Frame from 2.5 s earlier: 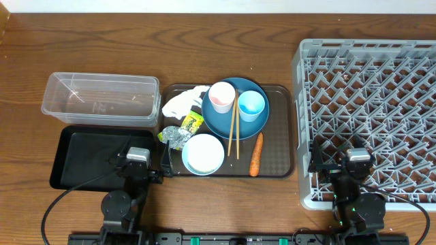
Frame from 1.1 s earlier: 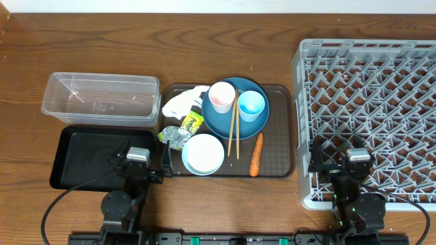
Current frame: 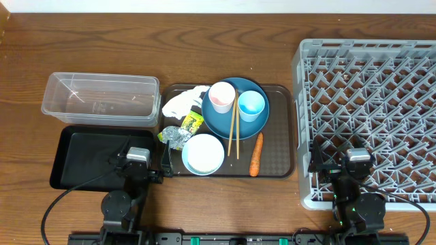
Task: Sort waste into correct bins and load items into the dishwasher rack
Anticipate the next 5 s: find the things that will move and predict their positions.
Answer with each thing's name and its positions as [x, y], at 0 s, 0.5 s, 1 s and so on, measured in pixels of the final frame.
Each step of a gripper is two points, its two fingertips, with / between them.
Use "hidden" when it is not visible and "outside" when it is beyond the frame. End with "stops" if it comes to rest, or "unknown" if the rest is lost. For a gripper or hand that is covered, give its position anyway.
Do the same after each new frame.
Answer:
robot's left gripper: [132, 137]/[169, 143] [132, 137]/[169, 143] [132, 137]/[169, 143] [132, 137]/[169, 143] [132, 137]/[169, 143] [134, 137]/[171, 144] [132, 139]/[171, 149] [131, 130]/[171, 130] [150, 133]/[172, 130] [151, 139]/[171, 135] [158, 140]/[178, 137]

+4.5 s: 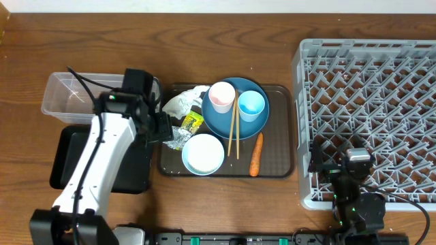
yellow foil wrapper: [181, 131] [182, 130] [183, 128] [183, 127] [159, 103] [127, 80] [127, 98] [129, 108] hidden [129, 110] [129, 109]
robot's left gripper: [151, 139]/[171, 135] [158, 140]/[178, 137] [158, 139]/[176, 136] [165, 134]/[165, 134] [151, 121]/[152, 121] [108, 101]/[109, 101] [90, 115]/[109, 98] [88, 113]/[106, 98] [141, 114]/[160, 107] [149, 112]/[165, 109] [154, 103]/[163, 101]

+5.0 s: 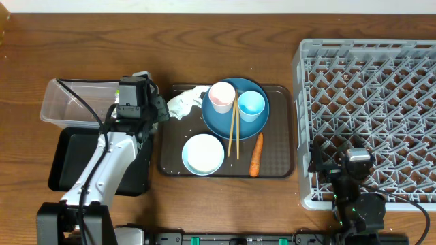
robot's left gripper: [154, 103]/[163, 101] [155, 101]/[162, 100] [154, 98]/[160, 96] [142, 83]/[151, 82] [171, 84]/[183, 86] [182, 87]/[196, 90] [182, 93]/[199, 98] [184, 103]/[199, 109] [187, 103]/[188, 103] [178, 64]/[178, 65] [88, 78]/[89, 78]

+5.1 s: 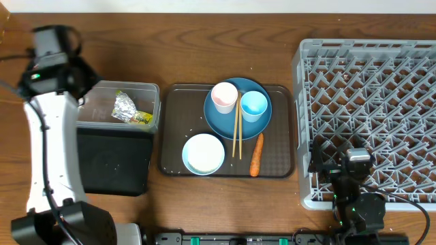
crumpled white napkin: hidden [79, 113] [93, 112] [99, 113] hidden hidden hidden [99, 113] stops
robot's left gripper: [75, 85]/[76, 84] [80, 98]/[81, 97] [82, 104]/[88, 98] [97, 94]/[107, 84] [143, 121]/[159, 115] [162, 161]/[179, 159] [147, 164]/[163, 162] [146, 162]/[161, 160] [150, 158]/[158, 157] [153, 152]/[160, 151] [152, 144]/[161, 143]

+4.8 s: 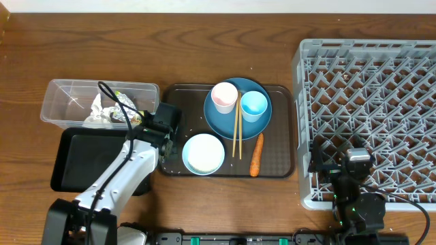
light blue bowl of rice: [203, 154] [203, 154] [203, 154] [203, 154] [203, 154] [203, 154] [203, 154] [200, 154] [193, 152] [186, 149] [183, 149]
robot's left gripper: [153, 151]/[160, 150] [162, 144]/[171, 143] [201, 160]/[211, 161] [213, 164]/[223, 166] [216, 164]/[225, 167] [218, 162]/[227, 166] [217, 161]/[226, 164] [218, 160]/[227, 163] [212, 159]/[219, 162] [201, 155]/[207, 157] [196, 152]/[205, 154]

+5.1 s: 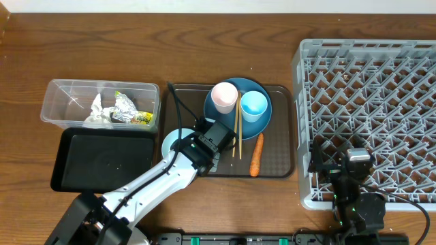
light blue bowl of rice: [183, 148] [183, 148] [183, 148] [183, 148] [183, 148] [182, 149] [181, 149] [162, 137] [134, 141] [116, 145] [108, 141]
robot's left gripper: [197, 152]/[205, 154] [198, 150]/[207, 151] [198, 153]/[205, 154] [199, 151]/[206, 152] [201, 151]/[206, 151] [202, 152]/[203, 152] [202, 151]/[202, 151] [185, 148]/[185, 148] [151, 136]/[151, 136] [111, 134]/[111, 133] [96, 128]/[97, 127]

